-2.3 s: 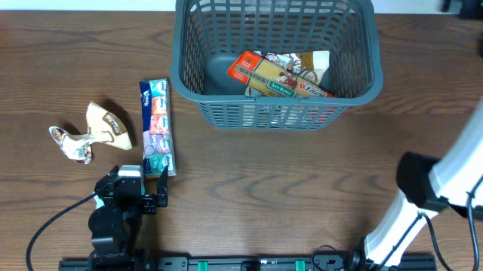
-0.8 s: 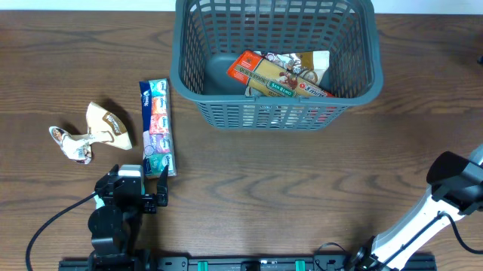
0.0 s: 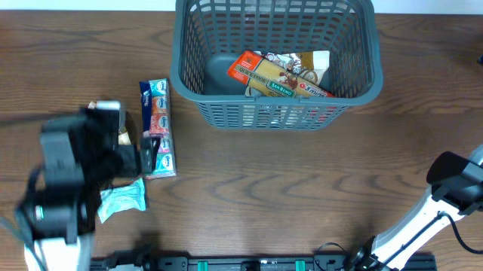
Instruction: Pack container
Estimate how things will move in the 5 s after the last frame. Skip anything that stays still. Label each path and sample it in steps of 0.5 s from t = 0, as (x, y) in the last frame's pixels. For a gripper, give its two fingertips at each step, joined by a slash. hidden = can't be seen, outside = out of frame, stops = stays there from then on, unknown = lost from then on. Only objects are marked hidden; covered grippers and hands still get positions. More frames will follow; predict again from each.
multicolour Kleenex tissue pack: (158, 128) (158, 128) (158, 128) (158, 128) (158, 128) (158, 126) (158, 123) (128, 117) (110, 74) (177, 31) (234, 25)
crumpled beige snack bag: (92, 135) hidden (92, 135) (92, 135) (92, 135) (92, 135) (92, 135) (79, 140) (73, 142) stops
robot's left gripper: (108, 135)/(153, 139) (121, 134)/(161, 132) (124, 134)/(161, 128) (131, 128)/(166, 124) (143, 132)/(177, 131) (143, 138)/(177, 137) (157, 131)/(161, 131) (124, 133)/(130, 131) (83, 63)/(90, 61) (181, 8)/(190, 9) outside

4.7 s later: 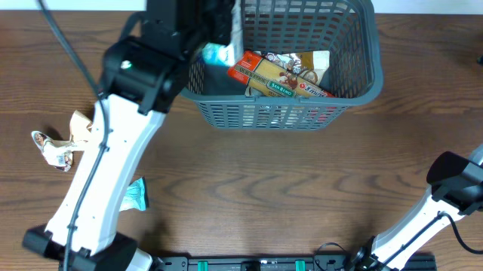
multicolour Kleenex tissue pack: (224, 21) (241, 27) (243, 38) (246, 48) (247, 58) (244, 67) stops
robot's left gripper: outside (237, 8)/(244, 10) (244, 43)/(250, 45) (242, 65)/(247, 67) (230, 60)/(259, 73) (223, 23)/(256, 37) outside (43, 28)/(93, 4) (41, 96)/(47, 56) (52, 120)/(50, 86) (67, 150)/(66, 121)

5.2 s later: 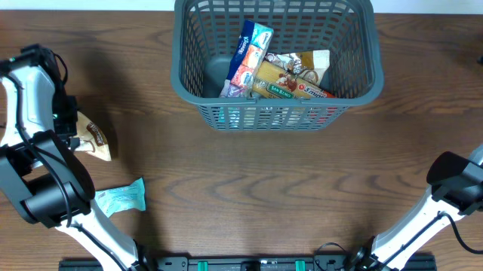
crumpled beige snack bag: (73, 142) (72, 145) (73, 144) (75, 144) (79, 119) (124, 61) (208, 37) (238, 53) (228, 75) (222, 80) (217, 82)
robot's left gripper: (69, 151)/(68, 122) (81, 158)/(83, 130) (80, 154)/(84, 125) (86, 143)/(86, 139) (87, 139)/(88, 137) (107, 3)/(108, 1) (223, 3)/(224, 2) (251, 38)/(252, 37) (234, 49)/(249, 42) (216, 19)/(257, 10) outside

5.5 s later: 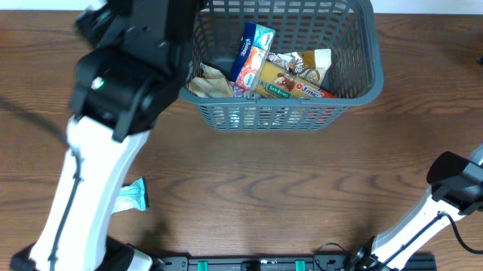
small teal packet: (121, 199) (121, 199) (121, 199) (121, 199) (121, 199) (121, 199) (121, 199) (121, 199) (121, 199) (122, 193) (116, 135)
robot's left gripper: (89, 13)/outside (52, 112)/(53, 52) (82, 169)/(69, 126) (109, 187)/(105, 151) (129, 210)/(125, 173) (119, 217)/(118, 180) (111, 217)/(102, 180) (117, 225)/(107, 190) (118, 227)/(109, 193) (113, 206)/(113, 204) (96, 126)/(96, 123)

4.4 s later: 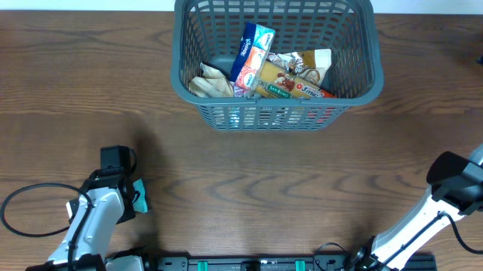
small teal packet: (123, 199) (115, 153) (121, 23) (180, 44) (240, 66) (240, 69) stops
robot's left gripper: (113, 206)/(113, 204) (104, 151)/(104, 149) outside outside (246, 36)/(248, 36) (238, 47)/(242, 47) (223, 47)/(249, 45) (210, 4)/(253, 6) outside (57, 87)/(129, 84) (24, 134)/(99, 126)

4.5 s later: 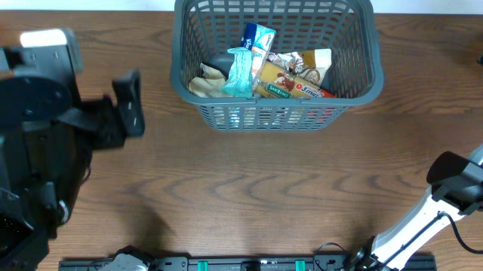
robot's left gripper: (57, 87)/(129, 84) (24, 134)/(99, 126) outside/(24, 241) outside/(13, 262) outside/(60, 257) (58, 148)/(127, 156) (96, 146)/(148, 152) (94, 154)/(140, 149) (100, 157)/(143, 151) (103, 160)/(145, 155) (103, 160)/(145, 155)

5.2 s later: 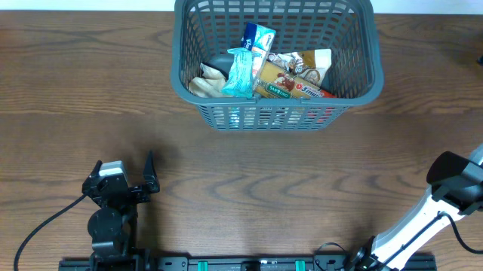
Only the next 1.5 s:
robot's right gripper: outside outside outside (443, 46)/outside

